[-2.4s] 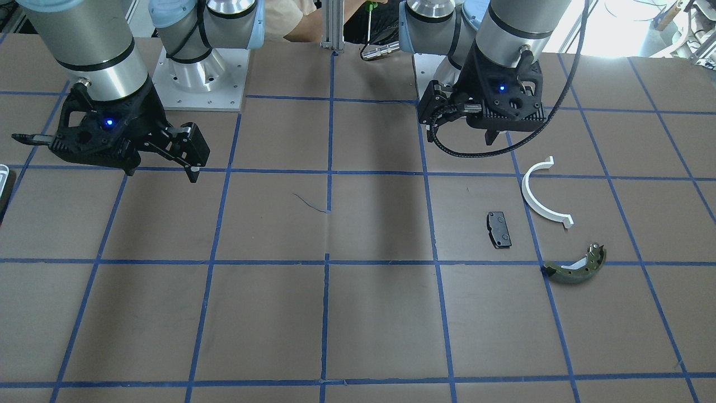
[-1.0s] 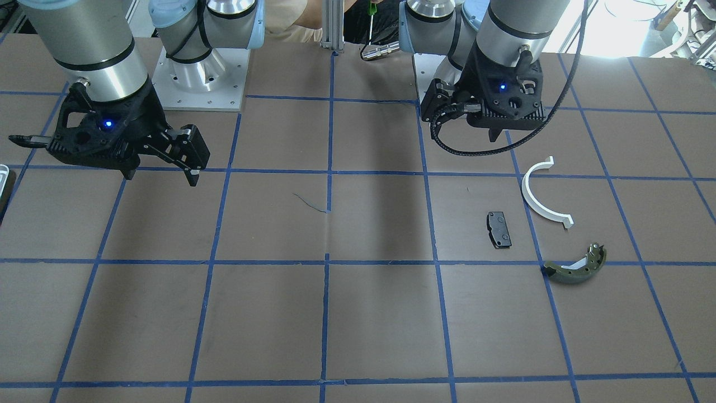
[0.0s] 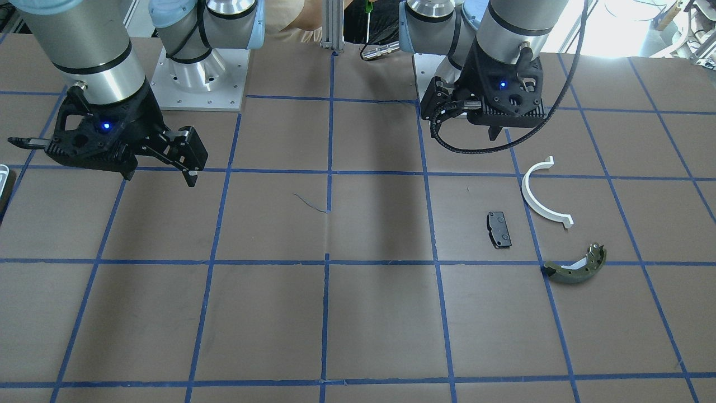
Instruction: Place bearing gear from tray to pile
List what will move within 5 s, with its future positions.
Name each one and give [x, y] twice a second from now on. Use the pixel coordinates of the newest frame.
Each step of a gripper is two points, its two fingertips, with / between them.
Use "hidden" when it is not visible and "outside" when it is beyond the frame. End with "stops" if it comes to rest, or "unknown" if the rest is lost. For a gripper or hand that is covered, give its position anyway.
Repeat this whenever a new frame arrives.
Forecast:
robot's right gripper: [192, 182]/[134, 176] [180, 185]/[123, 179] [114, 187]/[53, 186] [8, 192]/outside outside outside outside outside outside outside outside

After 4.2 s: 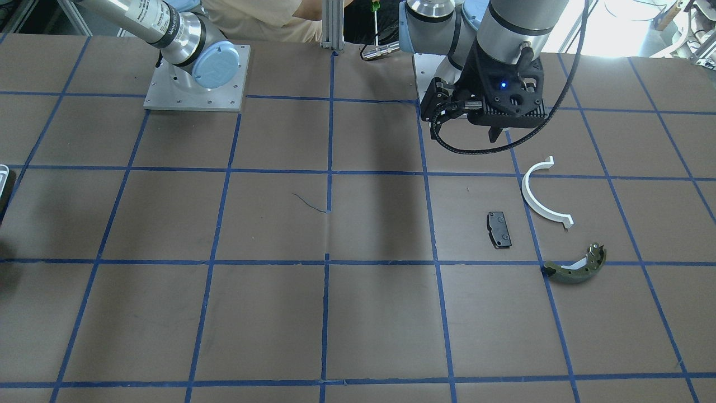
robot's right gripper: outside outside outside outside outside outside outside outside [132, 238]/[118, 237] [284, 249]/[272, 247] [339, 252]/[328, 250]

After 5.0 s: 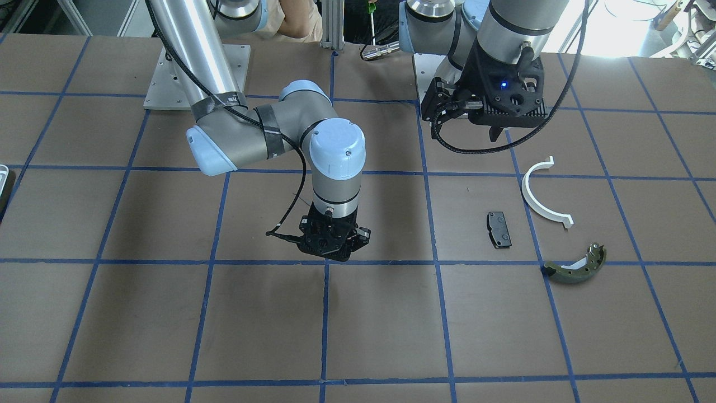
robot's left gripper: [489, 139]/[436, 136] [488, 138]/[435, 136] [488, 137]/[435, 135] [487, 139]/[434, 137] [474, 172]/[423, 171] [434, 201]/[388, 201] [398, 219]/[356, 218] [377, 233]/[337, 232] [367, 238]/[329, 237] [362, 240]/[334, 239] [353, 241]/[343, 240]
robot's right gripper: [338, 252]/[328, 250] [354, 242]/[344, 239] [353, 235]/[342, 233] [354, 243]/[314, 238] [260, 258]/[214, 259] [154, 230]/[101, 241] [57, 208]/[2, 226] outside outside outside outside

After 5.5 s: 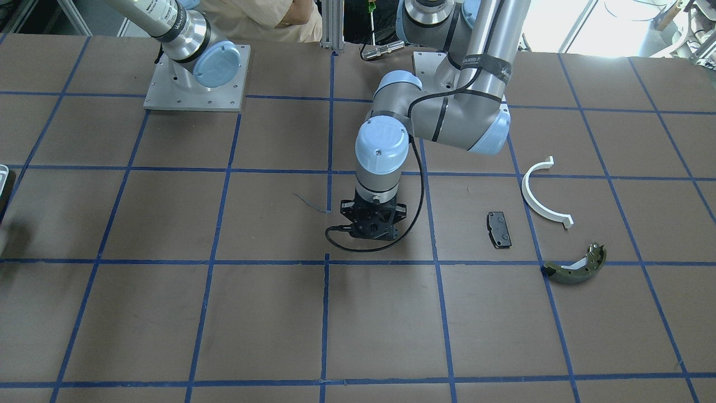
robot's left gripper: [375, 229]/[366, 229] [452, 212]/[442, 212] [503, 214]/[493, 214] [526, 219]/[516, 219] [525, 217]/[516, 217] [536, 216]/[507, 216] [540, 214]/[499, 213] [530, 183]/[481, 179] [512, 143]/[459, 142] [498, 149]/[446, 147] [491, 151]/[439, 146]
robot's right gripper: outside outside outside outside outside outside outside outside [71, 239]/[64, 244] [170, 241]/[163, 244] [267, 230]/[260, 232]

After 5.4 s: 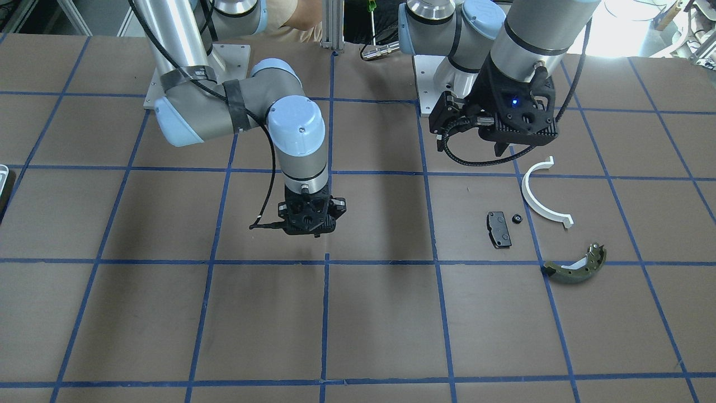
small black bearing gear: [317, 235] [329, 240] [337, 243] [337, 243] [337, 243] [337, 243] hidden hidden hidden hidden hidden
robot's left gripper: [494, 153]/[441, 149] [497, 153]/[444, 149] [497, 152]/[445, 149] [481, 176]/[431, 173] [426, 221]/[382, 220] [375, 231]/[335, 232] [355, 236]/[317, 237] [342, 241]/[330, 241] [358, 250]/[352, 250] [451, 252]/[445, 252] [528, 236]/[522, 235]
robot's right gripper: [318, 229]/[312, 229] [339, 235]/[333, 235] [343, 234]/[323, 234] [305, 227]/[262, 230] [251, 215]/[205, 221] [206, 209]/[152, 213] [202, 181]/[145, 179] [216, 162]/[161, 159] stops

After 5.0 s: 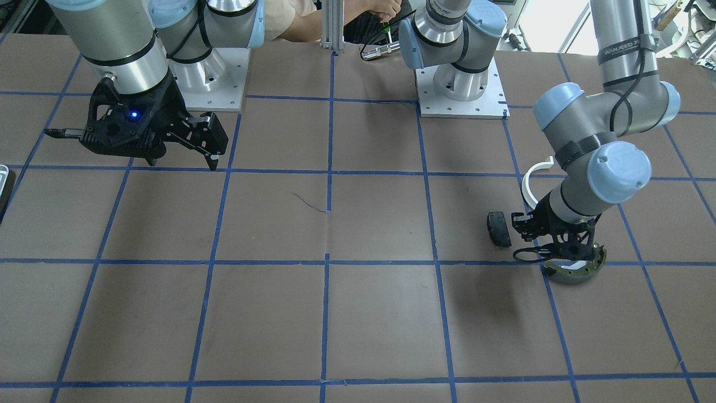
robot's left gripper: [527, 236]/[521, 236] [539, 228]/[533, 227] [532, 231]/[526, 231] [530, 233]/[521, 232] [545, 233]/[510, 230] [538, 223]/[496, 219] [508, 167]/[455, 166] [493, 150]/[440, 147] [504, 153]/[450, 147] [497, 150]/[445, 146] [496, 149]/[443, 145]

